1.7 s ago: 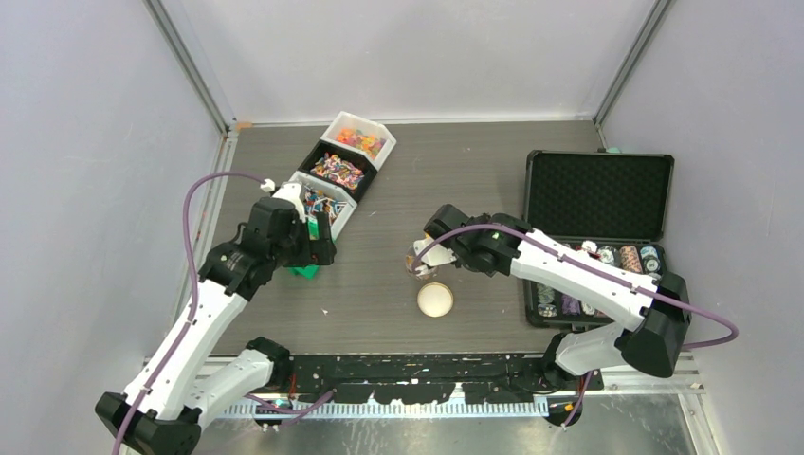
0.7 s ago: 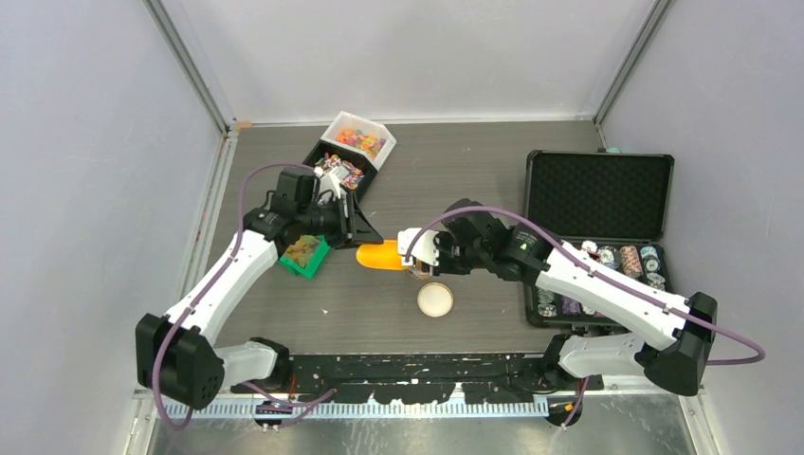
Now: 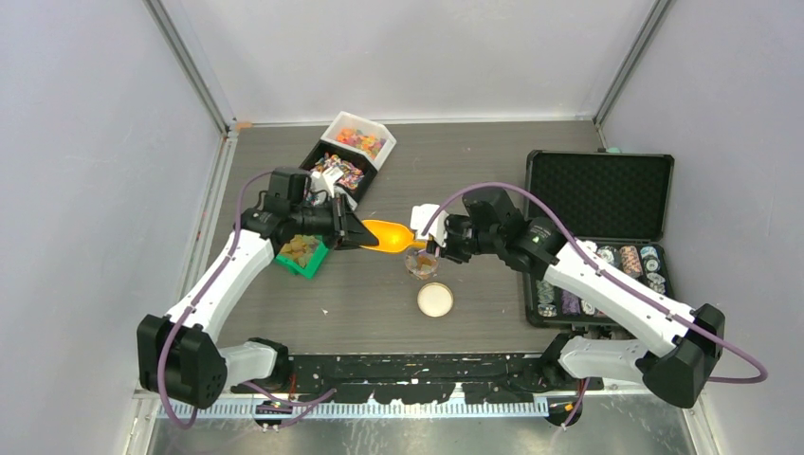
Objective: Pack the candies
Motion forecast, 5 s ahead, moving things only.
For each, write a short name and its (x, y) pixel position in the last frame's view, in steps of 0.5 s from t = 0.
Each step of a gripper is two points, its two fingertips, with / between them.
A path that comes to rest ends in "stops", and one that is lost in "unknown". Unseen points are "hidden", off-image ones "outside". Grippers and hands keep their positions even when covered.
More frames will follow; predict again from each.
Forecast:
orange plastic scoop: (401, 239) (400, 234) (398, 232) (388, 204) (355, 189) (345, 204) (338, 209) (330, 210) stops
robot's left gripper: (375, 243)/(377, 241) (370, 240)/(371, 239) (370, 242)/(371, 240) (341, 229)/(353, 204) (293, 206)/(306, 185) (263, 192)/(278, 178) (275, 198)/(285, 190) (278, 197)/(286, 190) (278, 197)/(287, 189) (279, 196)/(289, 184) (279, 194)/(290, 180)
robot's right gripper: (431, 249)/(432, 238) (430, 246)/(435, 226) (422, 238)/(423, 228) (416, 208)/(419, 199) (371, 184)/(375, 175) (358, 207)/(360, 198) (348, 207)/(350, 198) (340, 211)/(342, 203) (343, 219)/(346, 211) (346, 222)/(350, 215) (346, 224)/(351, 217)

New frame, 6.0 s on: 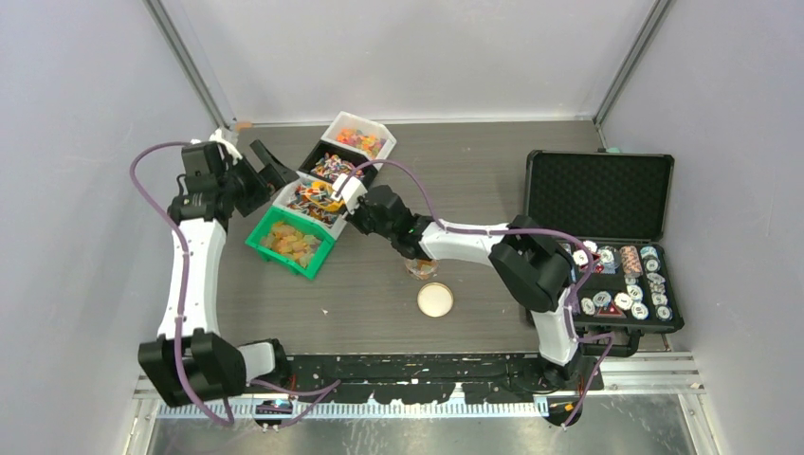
orange plastic scoop: (330, 201) (337, 196) (361, 181) (421, 207) (442, 243) (455, 268) (450, 264) (452, 257) (415, 203) (381, 194) (355, 198)
robot's left gripper: (269, 196)/(296, 175) (274, 204)/(304, 186) (281, 211)/(312, 196) (299, 224)/(327, 213) (308, 237)/(335, 226) (308, 247)/(335, 238) (303, 252)/(333, 244) (301, 252)/(331, 244) (299, 252)/(330, 245) (294, 252)/(326, 245) (292, 253)/(324, 246)
robot's right gripper: (349, 212)/(354, 205) (359, 212)/(364, 205) (386, 204)/(392, 195) (448, 230)/(455, 221) (478, 268)/(483, 259) (483, 283)/(488, 274) (478, 272)/(482, 263) (481, 265)/(485, 255) (451, 217)/(457, 208) (375, 191)/(380, 183) (351, 197)/(355, 189)

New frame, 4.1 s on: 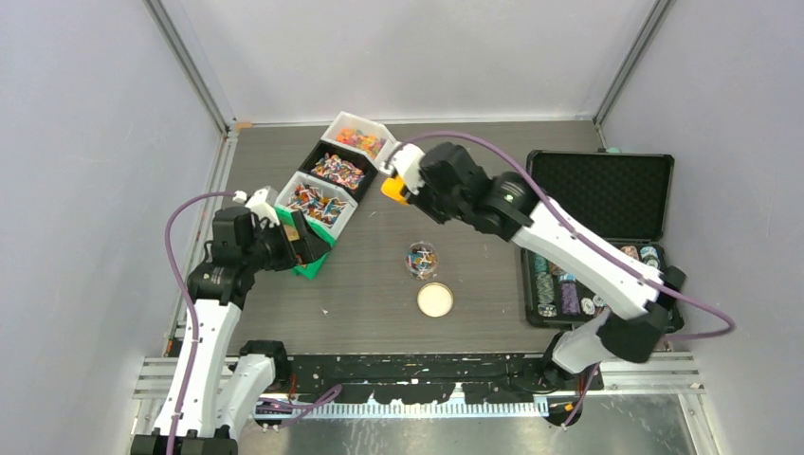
orange plastic scoop: (400, 191) (374, 195) (349, 199) (336, 203) (330, 205) (326, 207) (320, 209) (322, 207) (328, 205) (330, 199) (341, 190)
robot's left gripper: (297, 252)/(329, 245) (294, 252)/(326, 245) (292, 253)/(324, 246) (264, 238)/(294, 216) (243, 208)/(260, 191) (264, 209)/(273, 198) (266, 208)/(274, 198) (262, 209)/(271, 198) (261, 208)/(270, 195) (236, 187)/(259, 161) (247, 170)/(274, 144)
robot's right gripper: (426, 202)/(432, 193) (362, 191)/(367, 183) (351, 201)/(355, 193) (351, 206)/(355, 198) (346, 207)/(350, 199) (341, 208)/(344, 200) (336, 214)/(339, 206) (340, 214)/(344, 207) (347, 221)/(352, 214) (348, 211)/(353, 204) (359, 209)/(365, 203)

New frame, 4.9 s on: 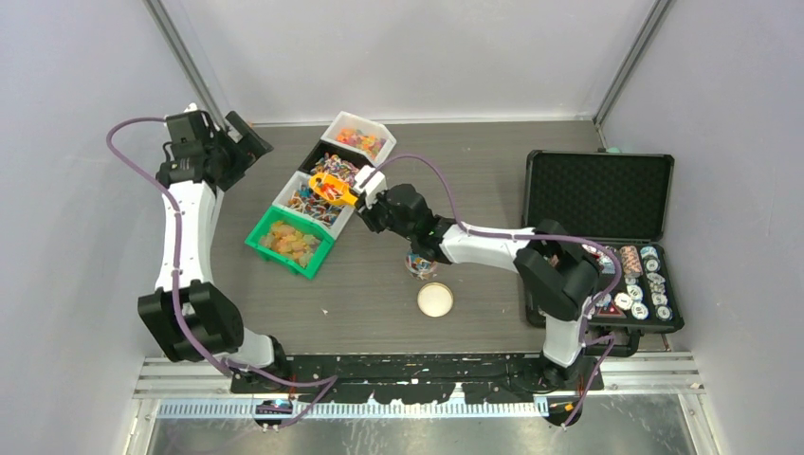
orange plastic scoop: (337, 191) (365, 186) (423, 207) (446, 237) (455, 256) (456, 259) (458, 262) (460, 252) (467, 229) (474, 224) (480, 233)
robot's left gripper: (243, 172)/(270, 146) (269, 175)/(299, 157) (304, 203)/(329, 191) (335, 234)/(359, 233) (332, 242)/(358, 242) stops
robot's right gripper: (357, 209)/(363, 203) (389, 209)/(395, 201) (447, 231)/(454, 223) (471, 258)/(477, 250) (481, 273)/(487, 265) (481, 278)/(486, 269) (483, 277)/(488, 268) (488, 271)/(494, 262) (489, 233)/(497, 228) (480, 231)/(488, 227) (478, 239)/(490, 235)

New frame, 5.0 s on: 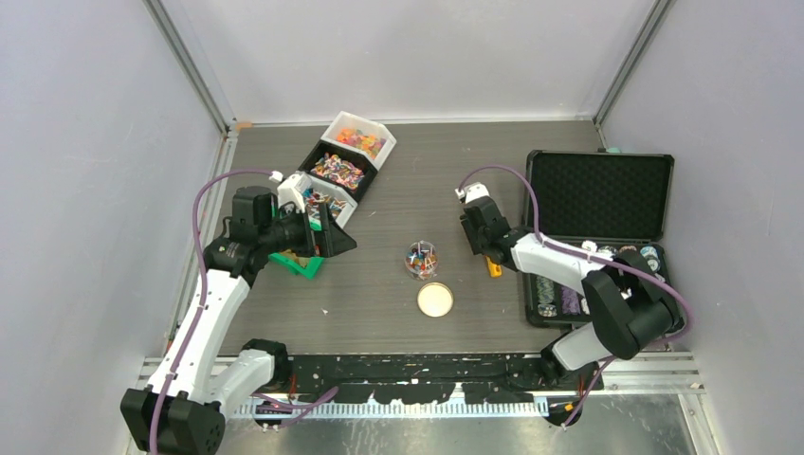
clear round jar: (422, 260) (422, 260) (422, 260) (423, 260) (428, 261) (425, 260) (413, 249) (406, 253) (408, 253) stops
robot's left gripper: (329, 241)/(355, 242) (328, 241)/(355, 242) (358, 256)/(377, 252) (403, 258)/(409, 257) (407, 253)/(410, 253) (408, 254)/(409, 254) (393, 239)/(394, 239) (391, 240)/(392, 240) (388, 236)/(389, 237) (390, 243)/(401, 247) (369, 235)/(389, 233)
robot's right gripper: (478, 240)/(490, 235) (455, 229)/(472, 223) (438, 251)/(449, 249) (452, 242)/(466, 240) (462, 248)/(478, 246) (462, 249)/(477, 246) (460, 251)/(476, 249) (460, 251)/(475, 249) (460, 251)/(475, 249) (458, 252)/(474, 250) (443, 268)/(458, 264)

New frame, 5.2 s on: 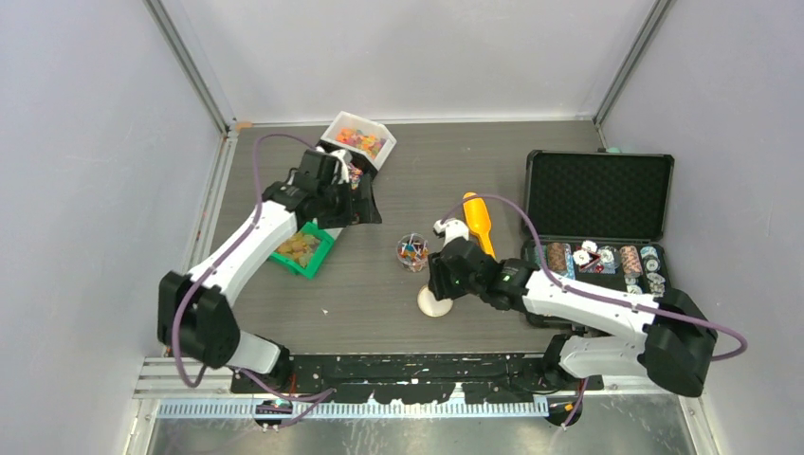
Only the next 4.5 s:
round gold jar lid: (435, 299) (435, 299) (435, 299) (435, 299) (418, 280) (397, 255) (377, 233) stops
robot's left gripper: (346, 224)/(380, 219) (318, 225)/(354, 224) (319, 239)/(354, 241) (313, 235)/(348, 240) (312, 214)/(347, 224) (341, 199)/(368, 229) (362, 210)/(376, 257) (366, 210)/(378, 256) (364, 210)/(377, 255) (369, 216)/(378, 256)
robot's right gripper: (431, 287)/(445, 282) (417, 306)/(428, 301) (416, 305)/(424, 301) (419, 304)/(419, 304) (389, 278)/(389, 278) (385, 231)/(385, 231) stops

